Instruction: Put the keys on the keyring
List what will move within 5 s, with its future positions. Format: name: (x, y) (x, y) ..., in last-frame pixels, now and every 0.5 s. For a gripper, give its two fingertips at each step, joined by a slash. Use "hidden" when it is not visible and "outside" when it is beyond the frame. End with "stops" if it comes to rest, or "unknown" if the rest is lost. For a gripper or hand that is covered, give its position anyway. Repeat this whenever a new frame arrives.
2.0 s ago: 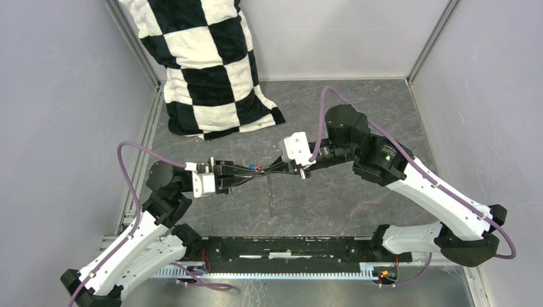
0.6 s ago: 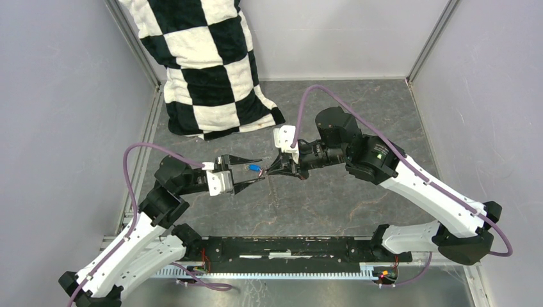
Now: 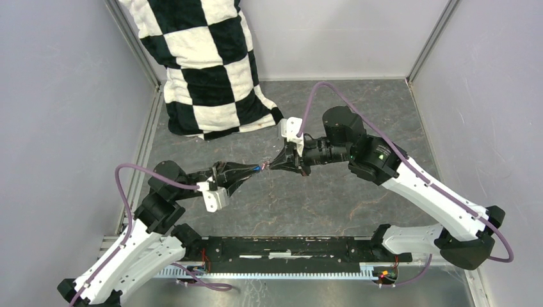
key with red tag: (264, 166) (265, 165) (265, 167) (263, 166) (261, 164) (260, 165) (263, 175) (268, 179) (274, 177) (272, 178) (271, 181)
robot's left gripper: (260, 167)/(260, 168) (261, 159)/(265, 184) (263, 155)/(268, 174) (266, 160)/(268, 172) (263, 159)/(263, 159) (258, 165)/(258, 165) (259, 170)/(259, 179) (264, 162)/(264, 189) (271, 170)/(270, 184) (272, 166)/(272, 180) (272, 167)/(273, 172)

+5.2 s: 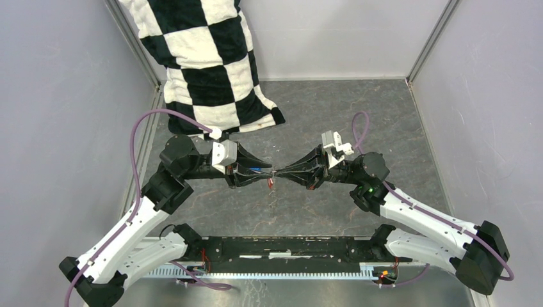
key with red tag: (271, 181) (270, 179) (268, 177) (264, 178) (263, 177) (264, 178) (263, 177) (262, 177) (261, 175) (265, 174) (266, 172)
robot's left gripper: (272, 167)/(272, 174) (272, 169)/(272, 177) (272, 174)/(272, 174) (269, 174)/(269, 174) (268, 174)/(268, 174) (267, 174)/(267, 174) (267, 174)/(267, 174) (267, 173)/(267, 173) (264, 164)/(265, 172) (261, 153)/(263, 173) (264, 166)/(264, 166)
robot's right gripper: (275, 172)/(275, 172) (275, 172)/(275, 172) (273, 171)/(273, 169) (270, 163)/(270, 148) (266, 174)/(265, 164) (266, 171)/(266, 166) (267, 171)/(266, 168) (267, 170)/(267, 170) (267, 169)/(267, 169) (269, 168)/(269, 168) (270, 164)/(270, 164)

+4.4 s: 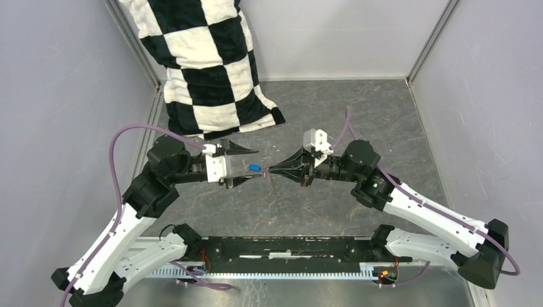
large metal keyring: (271, 190) (271, 187) (271, 184) (272, 183) (272, 182) (268, 183) (262, 181) (268, 179) (271, 182) (268, 187) (269, 194)
key with red tag: (265, 174) (266, 172) (266, 171) (265, 169) (265, 168) (261, 165) (259, 165) (263, 169) (265, 174) (263, 179) (263, 185)
robot's left gripper: (261, 153)/(263, 174) (264, 166)/(264, 166) (265, 170)/(265, 170) (263, 158)/(264, 183) (268, 160)/(269, 178) (263, 166)/(263, 167) (262, 165)/(262, 165) (262, 167)/(262, 167) (260, 161)/(262, 179) (265, 168)/(265, 175) (267, 178)/(267, 178)
robot's right gripper: (269, 168)/(269, 168) (270, 164)/(270, 164) (272, 165)/(272, 165) (275, 161)/(275, 161) (271, 162)/(271, 162) (270, 163)/(270, 163) (269, 161)/(269, 161) (268, 157)/(268, 157) (269, 161)/(269, 161) (270, 170)/(270, 170) (268, 174)/(268, 174)

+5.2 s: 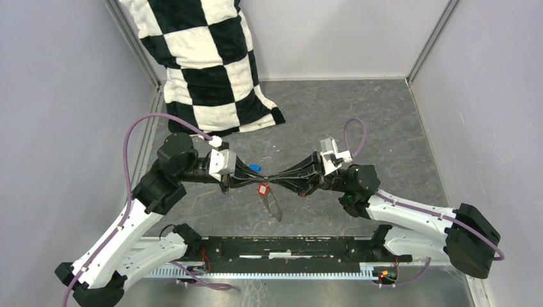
large metal keyring: (271, 198) (269, 195) (268, 186) (267, 175) (267, 166) (272, 169) (274, 172) (273, 168) (267, 161) (260, 168) (256, 175)
key with red tag: (264, 189) (262, 186) (261, 178) (260, 168) (260, 160) (262, 165) (263, 171) (258, 164) (248, 152) (243, 157) (248, 158)
robot's left gripper: (267, 180)/(267, 180) (266, 177)/(266, 177) (264, 167)/(264, 167) (263, 155)/(263, 155) (263, 151)/(263, 151) (262, 150)/(266, 158) (255, 155)/(262, 181) (251, 141)/(262, 163) (253, 164)/(253, 189) (264, 177)/(259, 184) (259, 176)/(259, 176)
robot's right gripper: (268, 177)/(268, 177) (263, 169)/(265, 158) (270, 187)/(276, 159) (259, 187)/(269, 168) (271, 171)/(271, 171) (279, 172)/(279, 172) (281, 173)/(281, 173) (278, 170)/(278, 170) (270, 157)/(270, 157) (263, 160)/(263, 160) (262, 164)/(263, 164)

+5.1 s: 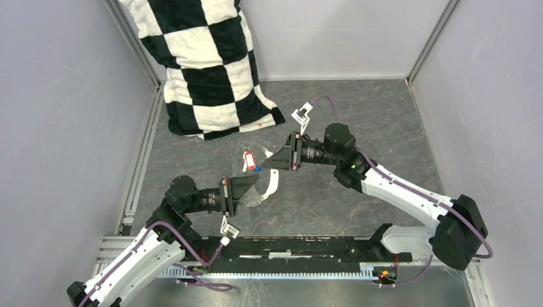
large metal keyring: (255, 176) (256, 179) (261, 178) (263, 175) (261, 173) (268, 174) (268, 174) (268, 177) stops
key with red tag: (249, 159) (256, 166) (261, 186) (261, 201) (264, 203) (272, 203) (275, 200) (280, 196) (275, 198) (271, 202) (279, 200)
robot's left gripper: (259, 177)/(259, 177) (259, 175)/(259, 175) (264, 180)/(264, 180) (268, 176)/(268, 176) (261, 154)/(266, 178) (249, 140)/(259, 171) (255, 157)/(257, 177) (258, 164)/(258, 170) stops
robot's right gripper: (262, 164)/(264, 163) (275, 159)/(285, 144) (289, 174)/(292, 141) (276, 182)/(274, 162) (273, 167)/(273, 167) (273, 166)/(273, 166) (270, 169)/(270, 169) (265, 172)/(265, 172) (264, 173)/(264, 173) (265, 173)/(265, 173) (265, 178)/(265, 175)

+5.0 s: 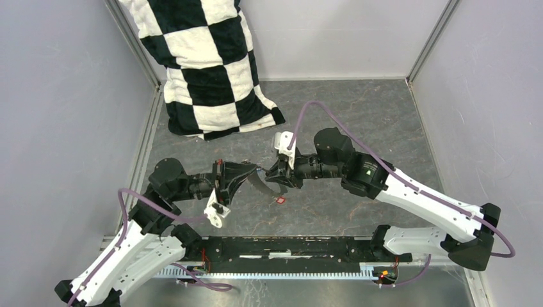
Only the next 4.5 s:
large metal keyring: (265, 179) (263, 186) (260, 193) (264, 194) (269, 194) (272, 199) (269, 203) (266, 204) stops
key with red tag: (280, 200) (268, 210) (265, 216) (275, 216) (284, 215) (285, 225) (271, 229) (265, 225) (284, 224) (268, 223)
robot's left gripper: (258, 167)/(258, 167) (261, 175)/(261, 175) (262, 179)/(262, 179) (262, 179)/(262, 179) (262, 173)/(262, 185) (259, 177)/(259, 194) (261, 188)/(261, 195) (262, 189)/(260, 201) (262, 189)/(261, 197) (263, 187)/(262, 196)
robot's right gripper: (265, 178)/(266, 175) (270, 182)/(271, 170) (267, 182)/(267, 169) (262, 185)/(262, 178) (264, 179)/(264, 179) (271, 188)/(271, 188) (269, 189)/(269, 189) (264, 189)/(264, 189) stops

